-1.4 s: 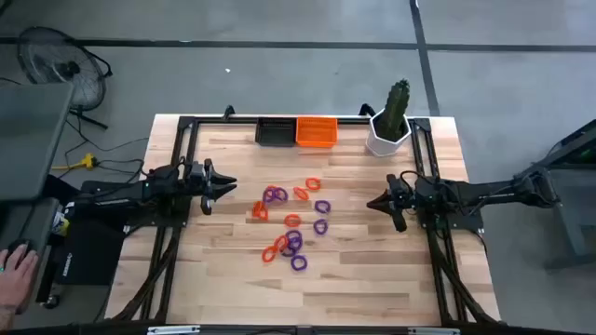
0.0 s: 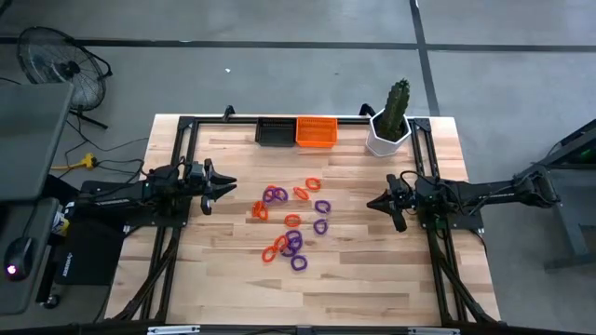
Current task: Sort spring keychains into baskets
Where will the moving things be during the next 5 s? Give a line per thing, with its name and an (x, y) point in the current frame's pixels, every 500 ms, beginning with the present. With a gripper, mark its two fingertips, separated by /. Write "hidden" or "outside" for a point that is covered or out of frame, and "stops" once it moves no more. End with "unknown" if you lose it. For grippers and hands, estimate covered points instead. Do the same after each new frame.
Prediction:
left gripper: (237, 186)/(237, 180) (237, 186)/(237, 180) (237, 186)/(237, 180) (237, 186)/(237, 181) (241, 184)/(240, 179) (250, 196)/(250, 192) (252, 202)/(254, 196) (254, 207)/(258, 200) stops

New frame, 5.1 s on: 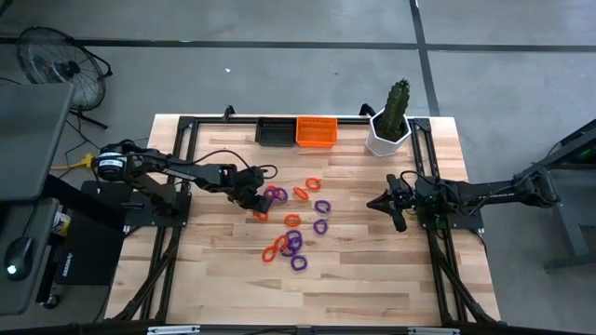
orange spring keychain: (257, 208) hidden hidden (265, 180) hidden hidden (271, 131) (274, 135) stops
left gripper: (257, 207)/(259, 204) (258, 205)/(259, 202) (258, 204)/(260, 201) (264, 178)/(265, 175) (260, 135)/(260, 132) (264, 133)/(264, 130) (269, 130)/(268, 128) (274, 130)/(267, 126) (272, 142)/(268, 136) (268, 177)/(270, 170) (264, 196)/(270, 188)

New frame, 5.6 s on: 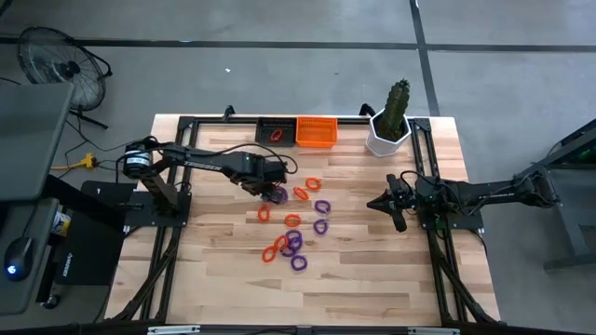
purple spring keychain: (268, 195) (267, 196) (267, 197) (266, 197) hidden hidden hidden hidden (316, 128) stops
left gripper: (264, 198)/(270, 192) (265, 196)/(270, 193) (266, 196)/(270, 193) (269, 193)/(272, 191) (283, 175)/(285, 172) (300, 138)/(301, 135) (306, 135)/(305, 131) (311, 133)/(309, 126) (313, 135)/(311, 127) (308, 147)/(310, 141) (304, 166)/(311, 163)

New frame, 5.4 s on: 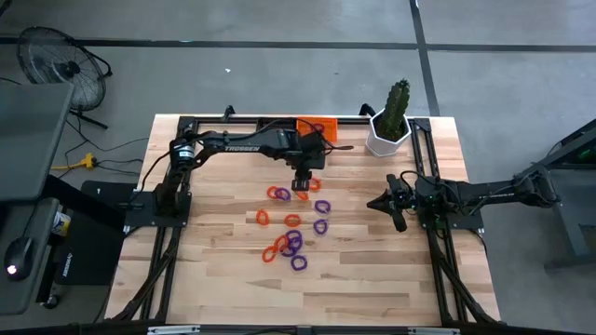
orange spring keychain: (313, 183) (313, 183) (313, 184) (311, 185) (310, 185) (308, 185) (304, 173) (284, 130) (278, 123) hidden hidden
left gripper: (302, 181)/(311, 181) (305, 182)/(315, 181) (306, 183)/(317, 182) (307, 183)/(313, 182) (308, 182)/(312, 182) (306, 182)/(310, 182) (303, 170)/(306, 169) (283, 128)/(286, 127) (278, 121)/(280, 119) (282, 134)/(287, 132) (290, 153)/(296, 151)

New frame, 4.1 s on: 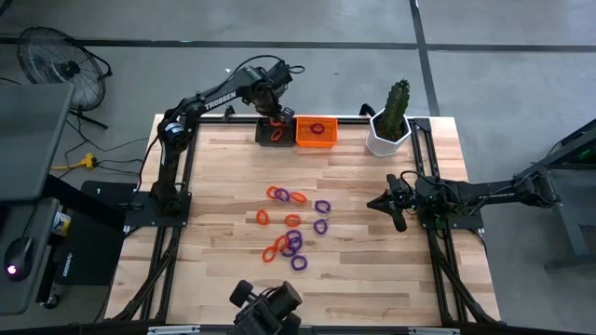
orange spring keychain: (277, 121) hidden hidden hidden hidden hidden (276, 138) stops
left gripper: (277, 119)/(279, 117) (284, 138)/(289, 136) (291, 157)/(298, 154) (295, 177)/(304, 174) (290, 191)/(299, 192) (291, 193)/(300, 195) (292, 193)/(301, 196) (295, 194)/(298, 195) (295, 194)/(298, 195) (296, 191)/(299, 192) (297, 173)/(299, 174)

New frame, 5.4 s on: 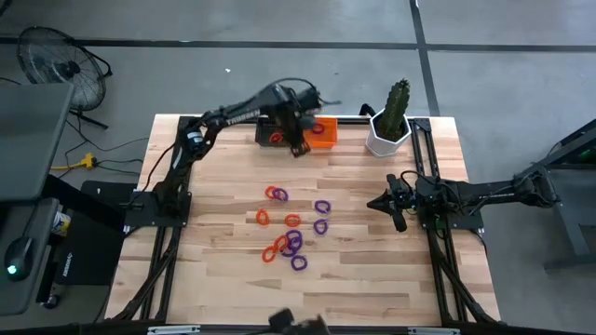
orange spring keychain: hidden (280, 132) (276, 126) (272, 129) (268, 133) (265, 136) (265, 136) hidden hidden hidden (265, 136)
left gripper: (293, 143)/(296, 142) (281, 129)/(284, 128) (275, 124)/(278, 123) (271, 125)/(276, 124) (267, 128)/(273, 127) (265, 133)/(273, 130) (276, 159)/(284, 158) (268, 188)/(277, 191) (269, 189)/(277, 193) (270, 191)/(278, 196) (271, 193)/(278, 198)

